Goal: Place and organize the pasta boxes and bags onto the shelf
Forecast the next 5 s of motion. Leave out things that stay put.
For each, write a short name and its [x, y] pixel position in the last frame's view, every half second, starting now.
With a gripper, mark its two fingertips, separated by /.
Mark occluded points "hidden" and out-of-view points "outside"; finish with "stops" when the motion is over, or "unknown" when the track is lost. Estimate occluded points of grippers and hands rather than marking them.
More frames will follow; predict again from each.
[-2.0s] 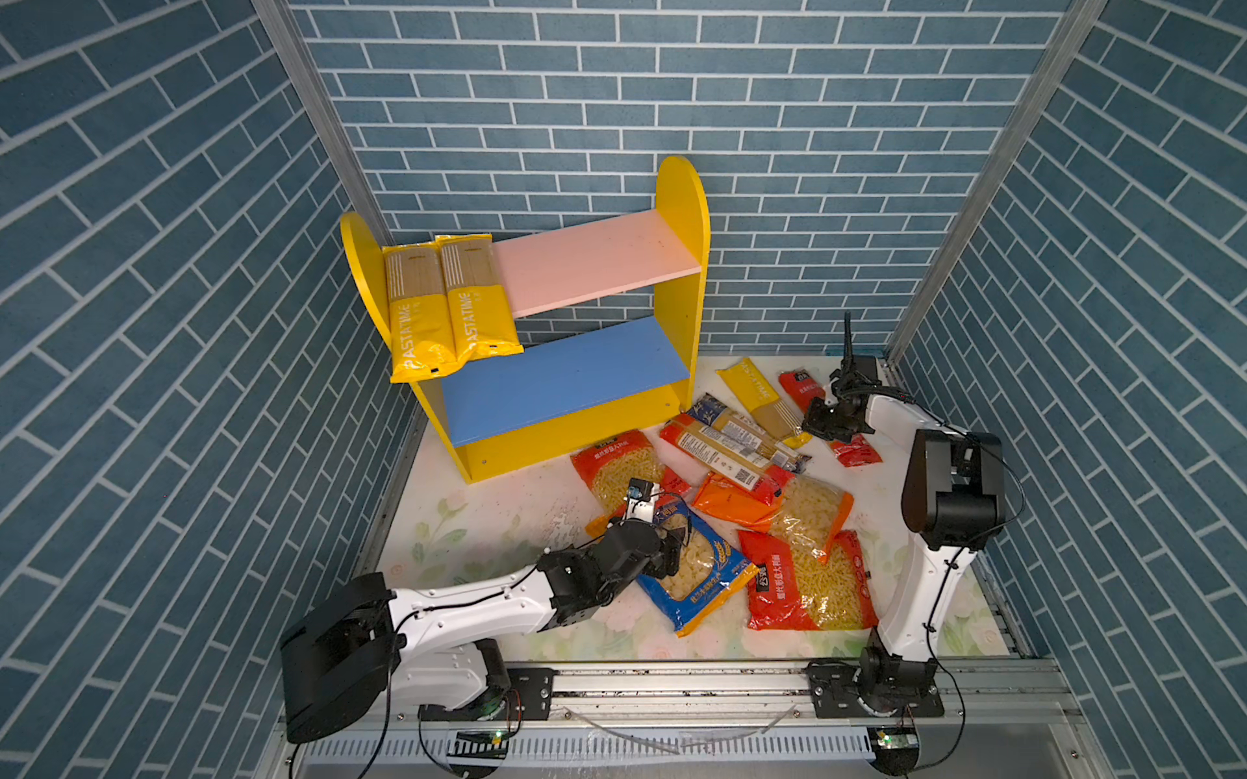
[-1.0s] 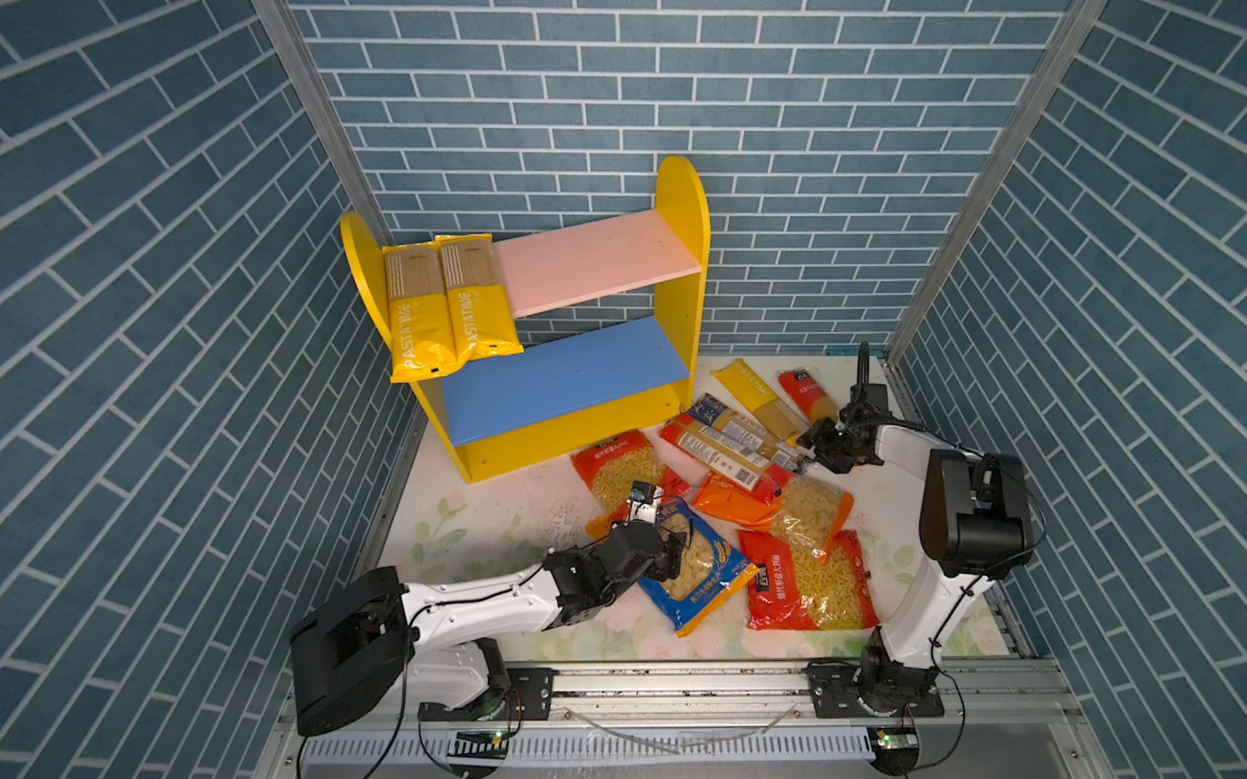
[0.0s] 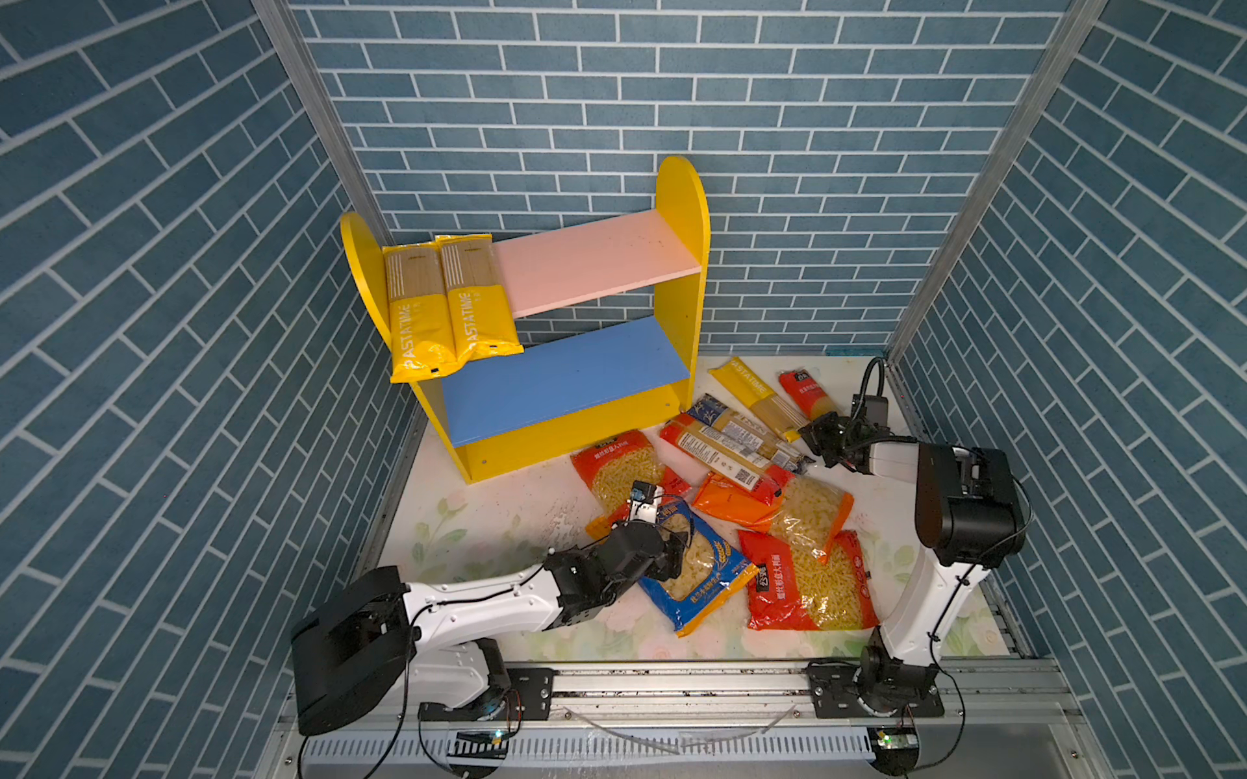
yellow spaghetti bag: [758, 399] [756, 391] [748, 446] [748, 449] [750, 442] [750, 430] [748, 430] [746, 418] [745, 429] [733, 446] [695, 459]
robot's left gripper: [650, 526]/[687, 536] [650, 526]/[686, 536] [653, 522]/[690, 531] [680, 494]/[716, 501] [704, 484]/[738, 485] [701, 484]/[731, 480] [696, 502]/[727, 501] [688, 499]/[719, 498] [659, 489]/[695, 490] [659, 481]/[693, 482] [679, 477]/[698, 480]
robot's right gripper: [799, 430]/[800, 432] [794, 411]/[794, 412] [751, 487]/[751, 487] [752, 512]/[766, 519] [783, 475]/[803, 487] [773, 428]/[789, 445] [764, 412]/[777, 429] [756, 392]/[758, 396] [766, 389]/[768, 392] [728, 408]/[729, 409] [695, 412]/[694, 412]

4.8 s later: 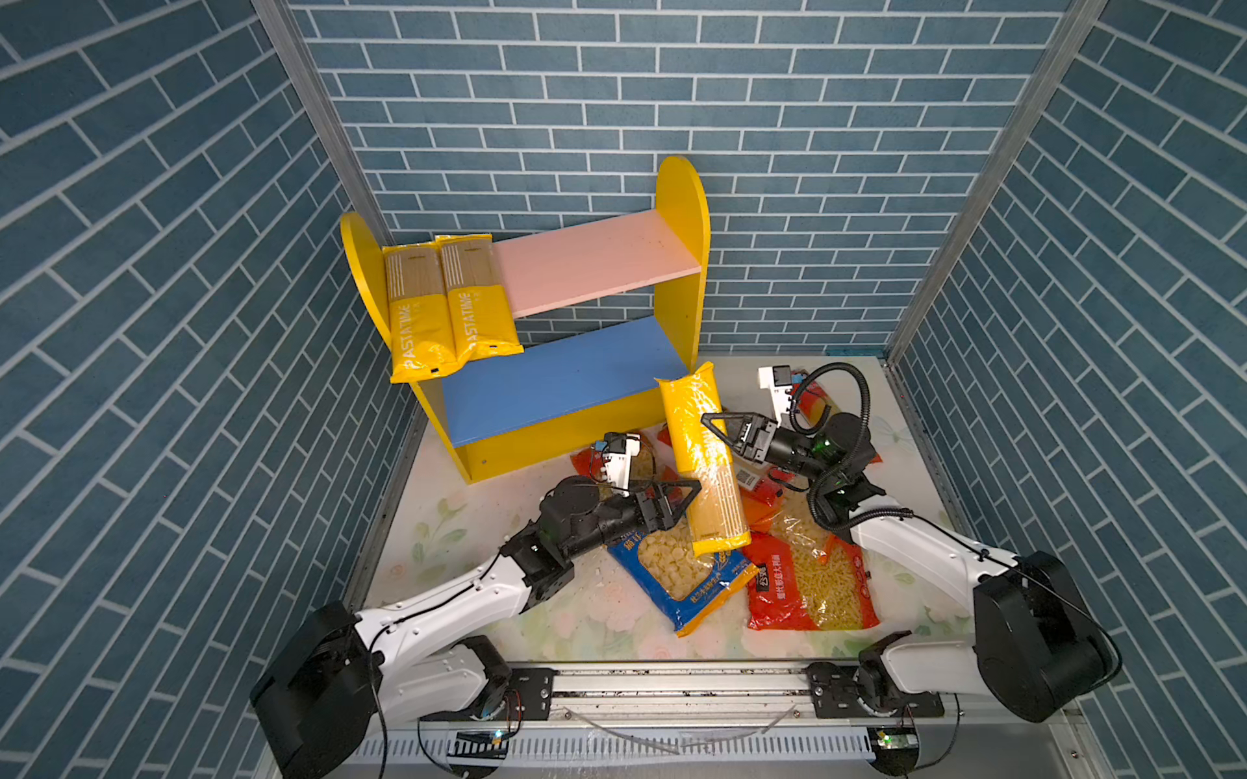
yellow spaghetti bag: [703, 460] [682, 458] [669, 440] [643, 389] [628, 360] [620, 357] [599, 345] [581, 305] [538, 285] [525, 278] [527, 275]
robot's left gripper: [674, 484]/[699, 485] [689, 472]/[699, 475] [683, 467]/[688, 469] [659, 433]/[665, 434] [639, 368]/[645, 367] [636, 368]/[641, 367] [614, 371]/[635, 364] [561, 440]/[587, 437] [544, 486]/[573, 481] [550, 492]/[580, 487] [559, 496]/[588, 491]
robot's right gripper: [703, 416]/[703, 416] [683, 411]/[682, 411] [679, 405]/[677, 405] [695, 416]/[693, 420] [684, 439]/[681, 441] [657, 409]/[653, 410] [641, 394]/[639, 395] [612, 339]/[613, 344] [553, 312]/[556, 319] [531, 301]/[542, 319] [537, 306]/[541, 313]

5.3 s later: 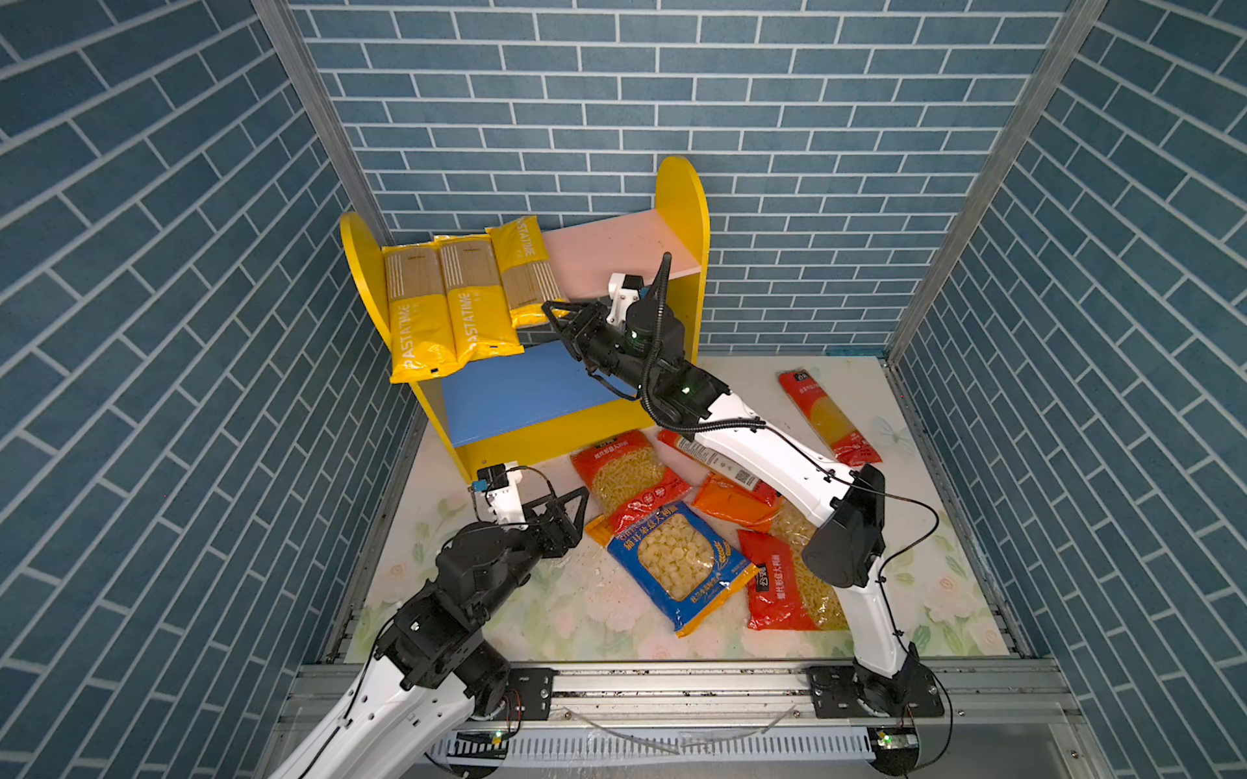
red spaghetti bag: [723, 456] [723, 456] [723, 456] [723, 456] [723, 456] [723, 456] [722, 456] [718, 459] [721, 465] [723, 473] [693, 499]
robot's left gripper: [559, 496]/[588, 491] [565, 498]/[594, 493] [569, 498]/[597, 494] [609, 516]/[641, 519] [647, 530]/[681, 538] [657, 530]/[691, 539] [651, 531]/[685, 540] [647, 532]/[682, 539] [643, 531]/[678, 539] [617, 536]/[652, 538] [566, 546]/[600, 542]
robot's right gripper: [542, 306]/[546, 312] [547, 312]/[550, 319] [557, 336]/[567, 356] [629, 426]/[643, 435] [744, 450]/[764, 464] [787, 465]/[810, 482] [768, 461]/[785, 476] [762, 468]/[768, 472] [770, 469]/[771, 470] [744, 484]/[745, 483] [663, 569]/[675, 550]

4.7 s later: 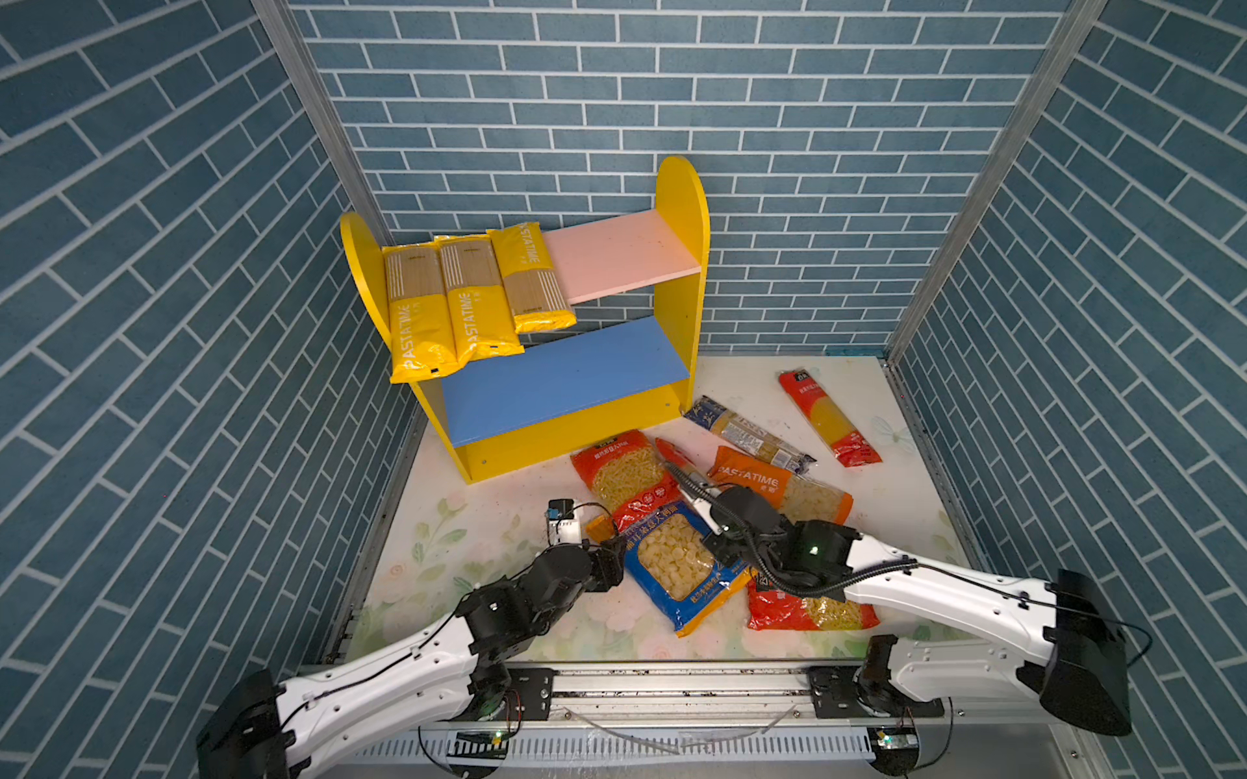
red spaghetti bag: [698, 495] [691, 502] [688, 504] [680, 508] [663, 516] [660, 520] [668, 517] [664, 515] [657, 512] [647, 505] [645, 502]
blue shell pasta bag: [682, 565] [682, 565] [682, 565] [675, 569] [656, 579] [641, 586] stops
small red macaroni bag: [629, 479] [629, 479] [629, 479] [625, 479] [614, 480] [606, 481] stops
robot's left gripper: [591, 542]/[626, 541] [575, 547]/[611, 546] [650, 532]/[688, 536] [665, 538]/[692, 539] [584, 526]/[620, 523] [616, 551]/[652, 555] [678, 580]/[714, 592] [686, 588]/[722, 600] [639, 556]/[675, 562] [612, 536]/[647, 540] [642, 547]/[678, 556]
robot's right gripper: [706, 510]/[708, 508] [671, 535]/[684, 522] [719, 523]/[734, 529] [696, 522]/[702, 526] [629, 535]/[638, 539] [691, 484]/[705, 488] [689, 462]/[708, 467] [672, 455]/[688, 460] [683, 477]/[696, 481] [703, 475]/[720, 480] [694, 454]/[713, 459]

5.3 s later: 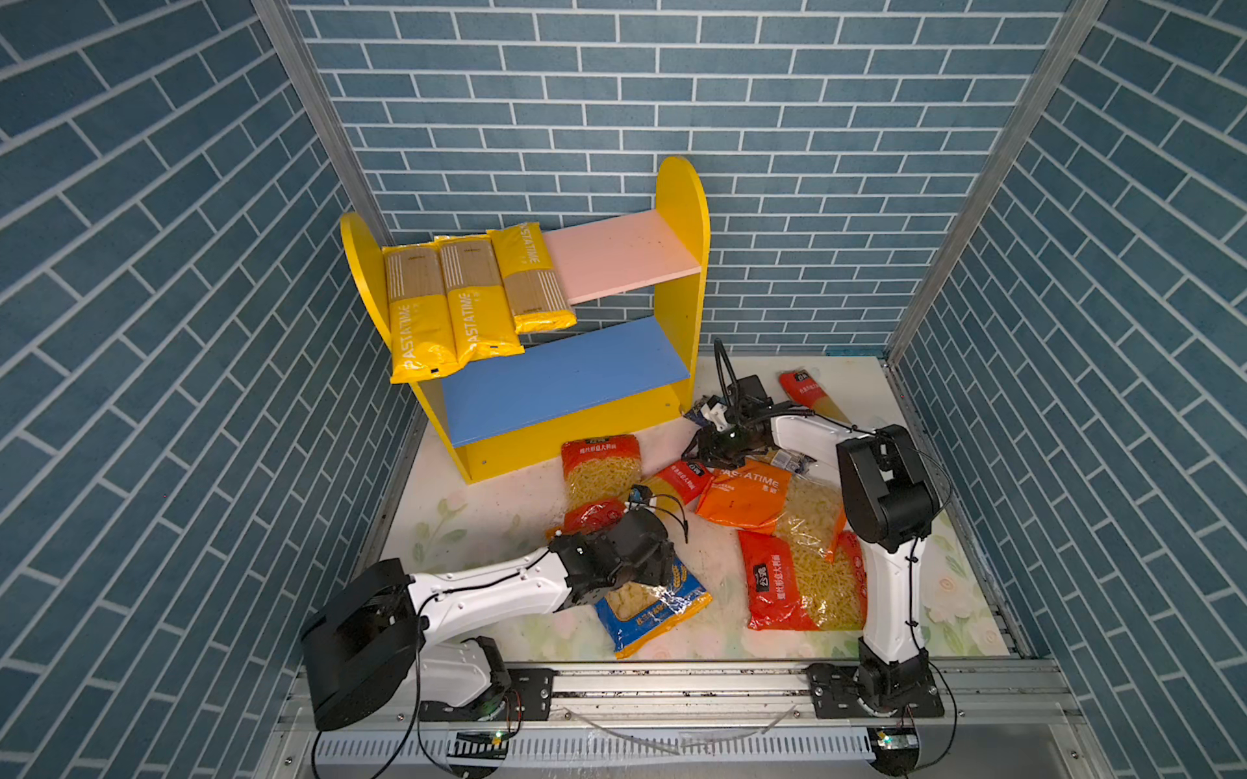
red spaghetti bag: [647, 502] [625, 502] [613, 511] [619, 511] [616, 508] [613, 506] [638, 506] [682, 516] stops
robot's left gripper: [637, 547]/[672, 554] [594, 523]/[629, 522] [582, 516]/[617, 514] [581, 529]/[614, 525] [591, 534]/[624, 530] [591, 525]/[624, 522] [585, 501]/[623, 507] [592, 514]/[631, 520] [595, 525]/[633, 528] [604, 517]/[640, 519] [606, 516]/[641, 517]
robot's right gripper: [682, 459]/[698, 464] [677, 498]/[691, 504] [673, 530]/[687, 534] [670, 531]/[691, 539] [648, 520]/[661, 533] [650, 508]/[653, 511] [674, 498]/[677, 499] [734, 515]/[741, 516] [754, 499]/[783, 503] [703, 538]/[725, 553] [683, 531]/[697, 554]

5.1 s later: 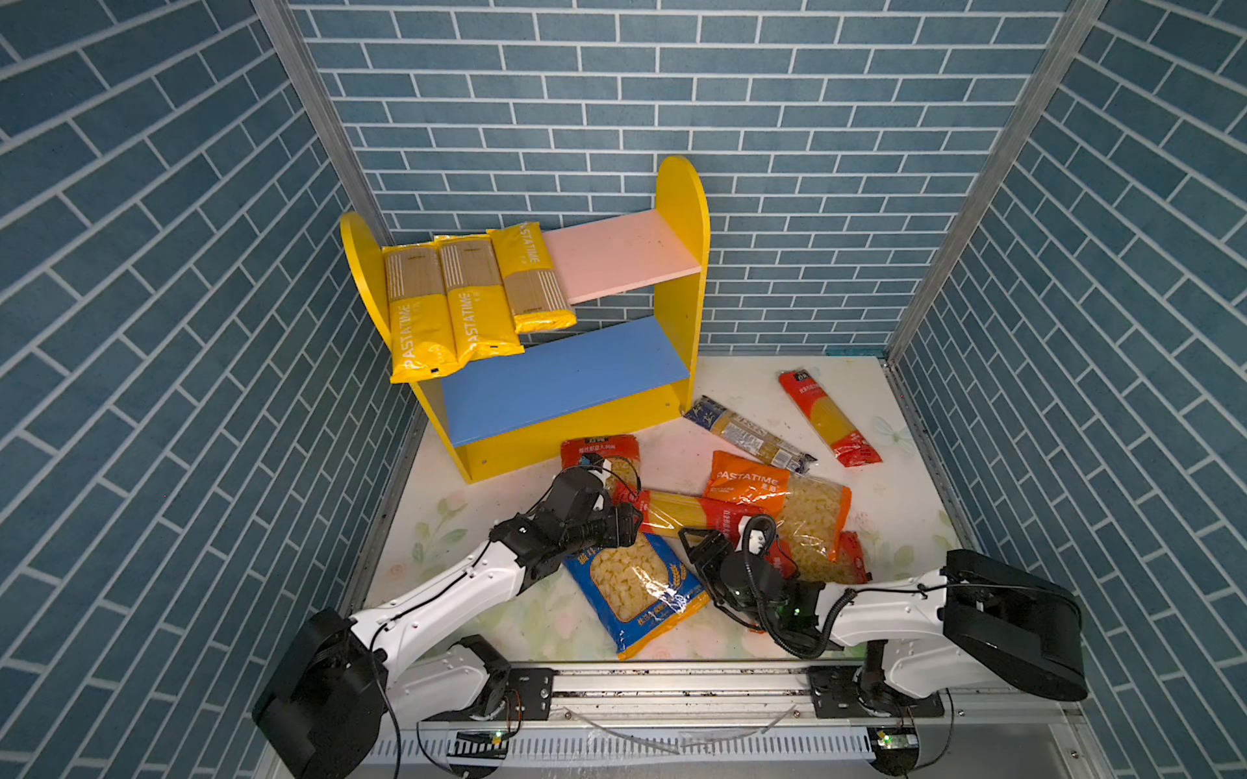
red spaghetti bag: [690, 516] [687, 516] [678, 510] [669, 512] [662, 520] [684, 502] [676, 502] [676, 495] [676, 495] [677, 450] [684, 399]
robot's left gripper: [607, 516]/[642, 517] [608, 519]/[642, 519] [607, 519]/[641, 520] [600, 511]/[636, 513] [594, 513]/[632, 520] [627, 519]/[660, 534] [659, 512]/[679, 526] [674, 508]/[681, 512] [676, 508]/[682, 511] [664, 472]/[670, 472] [694, 408]/[701, 409]
robot's right gripper: [683, 531]/[695, 555] [689, 516]/[695, 540] [688, 503]/[691, 516] [676, 501]/[680, 511] [667, 505]/[675, 508] [677, 492]/[685, 486] [669, 491]/[673, 483] [666, 482]/[670, 474] [695, 456]/[703, 449] [728, 471]/[739, 473] [708, 487]/[716, 486]

